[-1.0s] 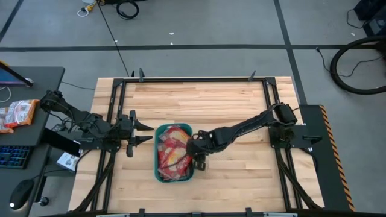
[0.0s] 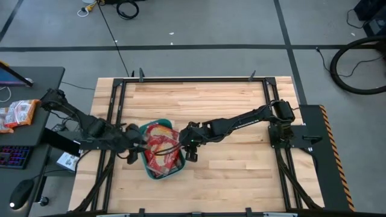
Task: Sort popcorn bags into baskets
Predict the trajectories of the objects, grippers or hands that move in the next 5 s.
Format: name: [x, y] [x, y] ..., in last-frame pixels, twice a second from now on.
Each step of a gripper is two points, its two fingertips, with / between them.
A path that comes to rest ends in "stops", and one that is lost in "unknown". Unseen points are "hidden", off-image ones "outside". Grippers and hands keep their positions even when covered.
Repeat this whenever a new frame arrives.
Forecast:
teal plastic basket: [162, 149] [161, 149] [160, 149] [164, 149] [168, 150] [171, 151] [174, 152] stops
red popcorn bag: [163, 155] [163, 155] [163, 156] [166, 155] [168, 155] [169, 156] [171, 157] [171, 160] stops
red popcorn bag: [161, 139] [161, 139] [160, 139] [164, 138] [168, 139] [171, 140] [174, 141] stops
robot's left gripper: [147, 144]/[147, 150] [141, 162]/[140, 168] [135, 146]/[137, 152] [142, 137]/[144, 143] [154, 138]/[156, 144] [155, 138]/[158, 144] [155, 139]/[157, 144] [156, 139]/[158, 145] [156, 139]/[158, 145] [156, 141]/[158, 147] [151, 138]/[152, 144]
robot's right gripper: [182, 149]/[183, 143] [182, 149]/[182, 143] [183, 149]/[184, 143] [182, 144]/[183, 138] [185, 149]/[185, 143] [197, 147]/[198, 141] [186, 152]/[186, 145] [189, 159]/[188, 153] [187, 143]/[187, 137] [182, 147]/[182, 141] [194, 140]/[195, 135]

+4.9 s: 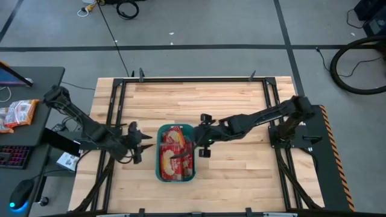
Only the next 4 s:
robot's left gripper: [152, 138]/[154, 145] [149, 133]/[150, 138] [146, 132]/[146, 132] [145, 139]/[145, 139] [145, 143]/[145, 144] stops
robot's right gripper: [192, 140]/[192, 134] [208, 138]/[208, 134] [221, 124]/[221, 120] [228, 114]/[228, 111] stops

